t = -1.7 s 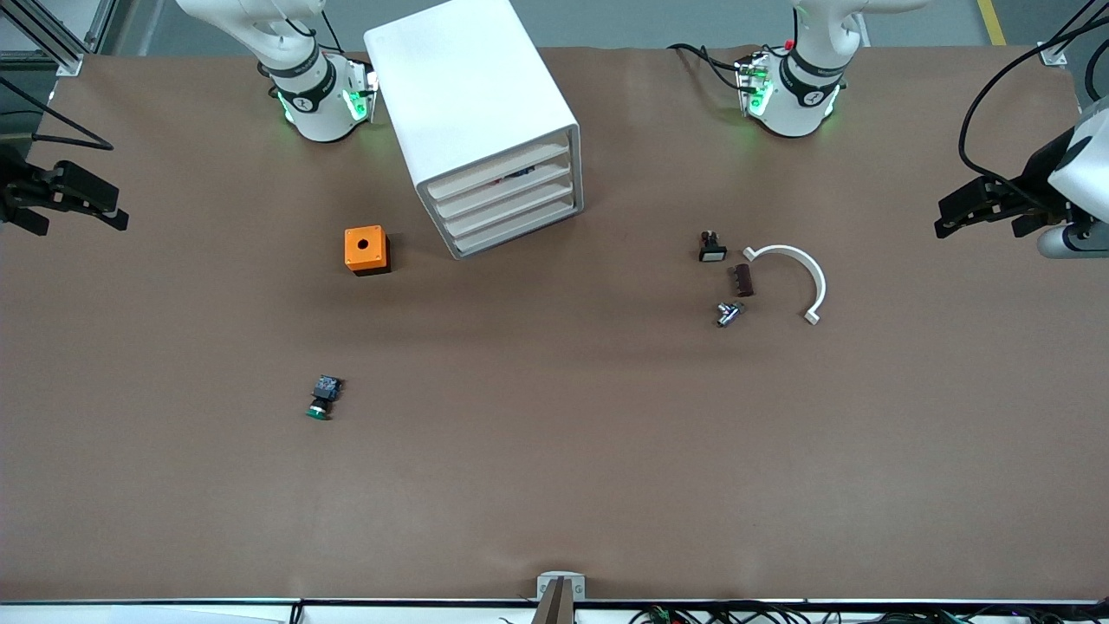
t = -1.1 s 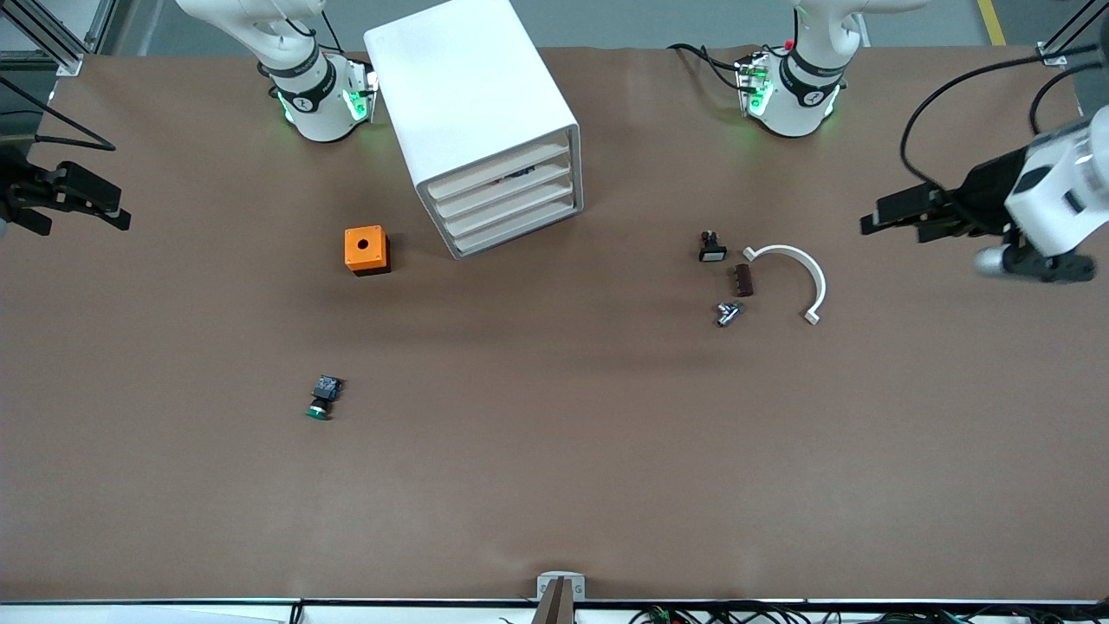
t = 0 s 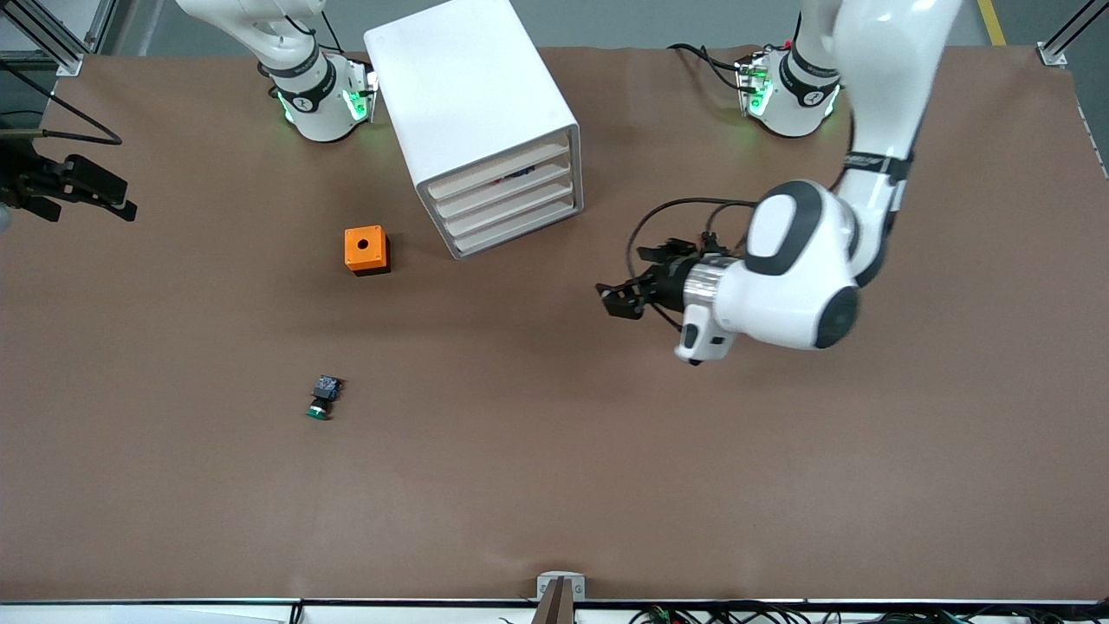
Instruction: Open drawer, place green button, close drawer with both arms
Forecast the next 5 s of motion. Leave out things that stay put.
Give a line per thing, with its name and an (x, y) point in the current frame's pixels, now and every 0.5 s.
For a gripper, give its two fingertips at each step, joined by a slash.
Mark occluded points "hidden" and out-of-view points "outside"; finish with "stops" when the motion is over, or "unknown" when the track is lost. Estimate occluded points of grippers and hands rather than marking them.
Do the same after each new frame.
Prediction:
green push button: (324, 397) (324, 397) (324, 397) (324, 397) (324, 397) (324, 397) (324, 397) (324, 397) (315, 395) (354, 352) (434, 300)
white drawer: (485, 165) (485, 165) (485, 165) (485, 165) (485, 165) (485, 165) (486, 166) (491, 175) (504, 202) (512, 220) (515, 225)
robot's left gripper: (599, 289)/(636, 254) (572, 291)/(594, 246) (571, 270)/(578, 227) (561, 247)/(563, 213) (547, 222)/(547, 200) (541, 206)/(540, 189) (536, 190)/(535, 187) (541, 201)/(541, 198) (555, 230)/(555, 227) (566, 252)/(566, 248) (571, 279)/(576, 253)
robot's right gripper: (61, 215)/(132, 214) (60, 215)/(130, 215) (74, 276)/(145, 279) (160, 344)/(218, 345) (231, 370)/(280, 380) (267, 379)/(311, 392) (294, 379)/(336, 391) (308, 377)/(345, 388) (319, 371)/(336, 378) (342, 327)/(361, 338) (453, 274)/(468, 288)

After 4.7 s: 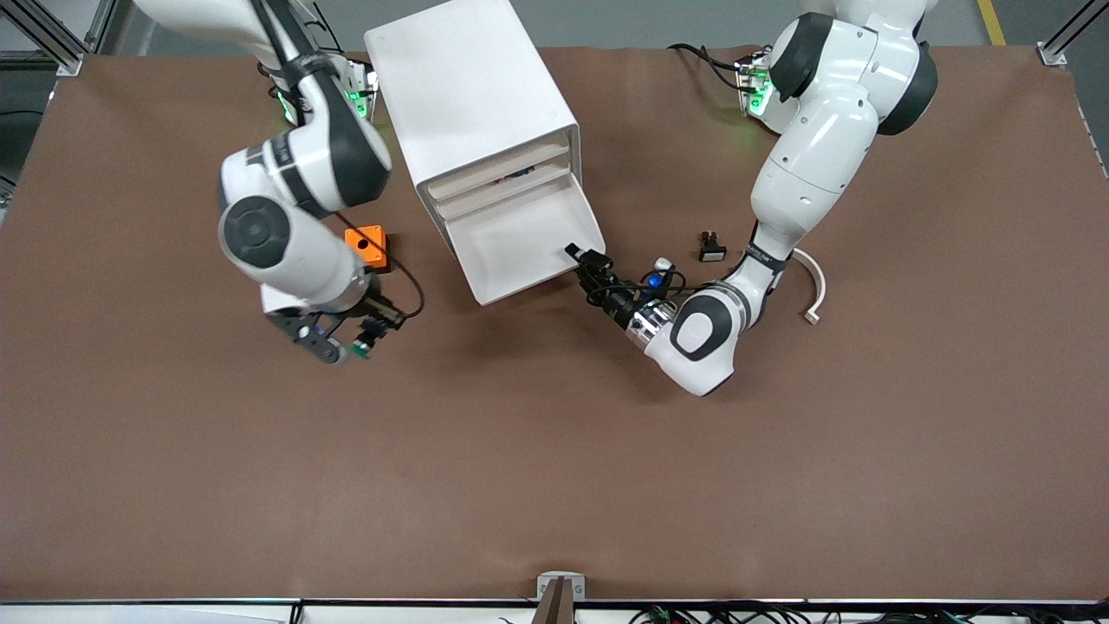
green push button: (369, 336) (464, 283) (508, 251) (529, 251) (530, 251) (530, 251) (530, 251) (530, 251) hidden hidden hidden
white drawer: (515, 225) (515, 225) (515, 225) (515, 225) (515, 225) (515, 225) (515, 225) (515, 225) (515, 225) (510, 215) (501, 198)
robot's left gripper: (567, 256)/(567, 247) (575, 293)/(584, 261) (584, 319)/(604, 277) (596, 347)/(625, 306) (606, 381)/(637, 343) (592, 380)/(631, 350) (559, 358)/(601, 333) (542, 332)/(584, 313) (528, 312)/(570, 295) (515, 290)/(556, 272) (504, 274)/(543, 255)
robot's right gripper: (378, 307)/(396, 319) (479, 260)/(493, 274) (521, 231)/(533, 246) (543, 233)/(553, 247) (538, 230)/(559, 262) (452, 263)/(494, 294) (262, 298)/(319, 309) (128, 284)/(190, 287) (92, 277)/(156, 282) (85, 273)/(150, 276) (69, 264)/(136, 268)

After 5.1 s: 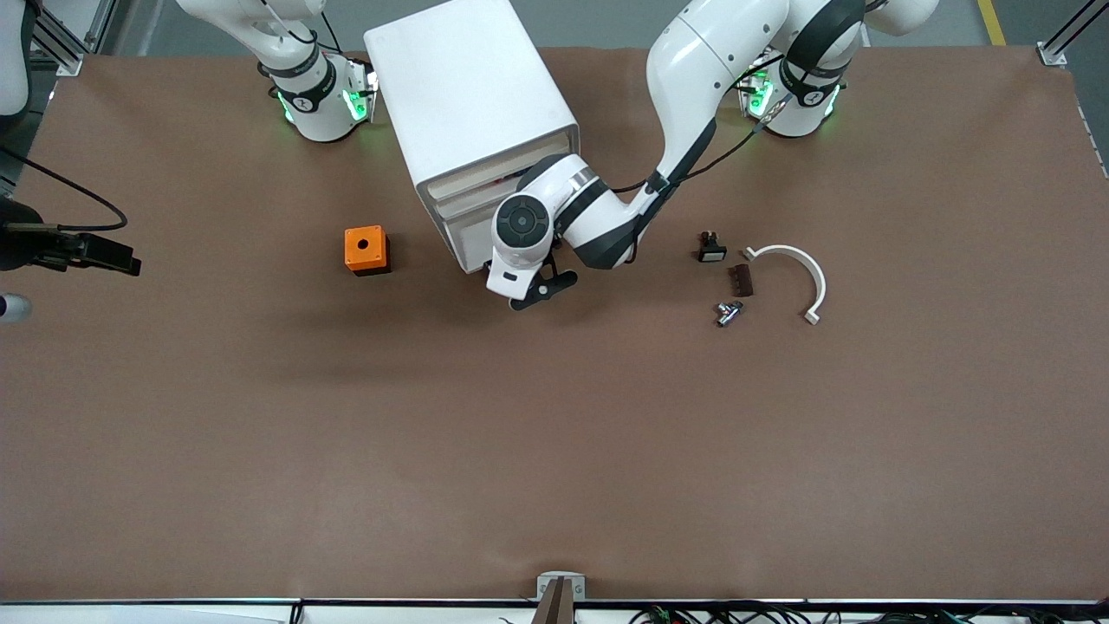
white drawer: (499, 194) (491, 177) (485, 165) stops
robot's left gripper: (501, 271)/(541, 252) (490, 253)/(528, 232) (482, 239)/(519, 217) (481, 239)/(518, 217) (484, 263)/(526, 240) (564, 239)/(618, 218) (731, 215)/(793, 201) (876, 226)/(939, 218) (891, 243)/(954, 234) (908, 236)/(972, 227) (925, 230)/(992, 223)
robot's right gripper: (68, 264)/(136, 268) (64, 256)/(133, 259) (45, 228)/(116, 231) (53, 217)/(123, 218) (53, 219)/(123, 220) (47, 217)/(119, 217) (52, 211)/(124, 212) (57, 212)/(129, 212) stops

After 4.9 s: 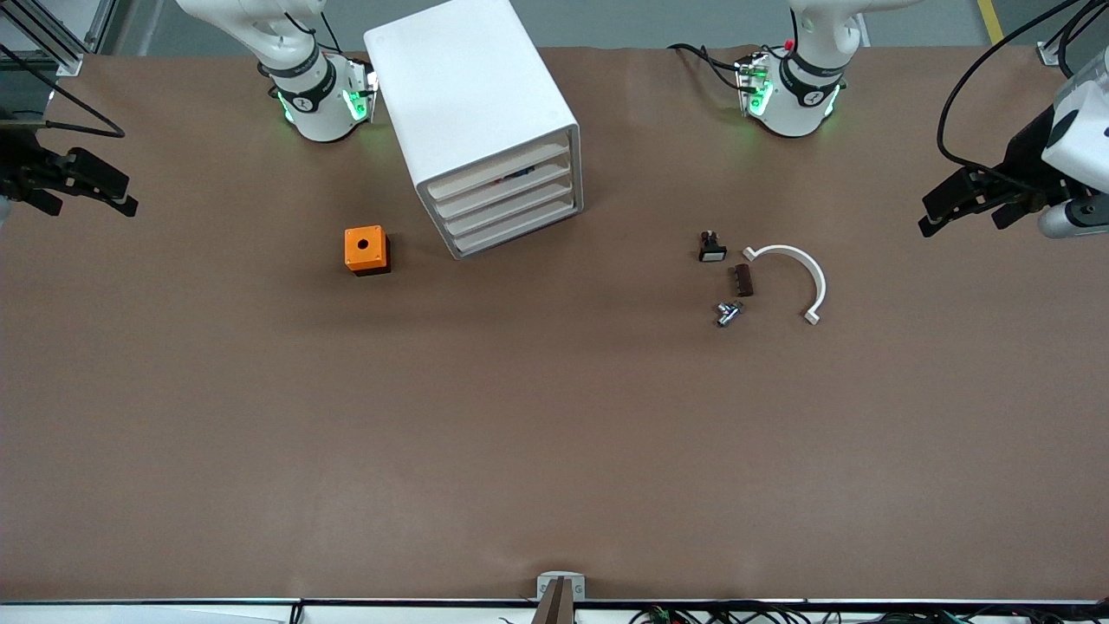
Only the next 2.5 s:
robot's left gripper: (924, 232)/(991, 224) (932, 238)/(1000, 230) (935, 244)/(1003, 235) (935, 243)/(1003, 235) (946, 244)/(1014, 235) (946, 244)/(1014, 235)

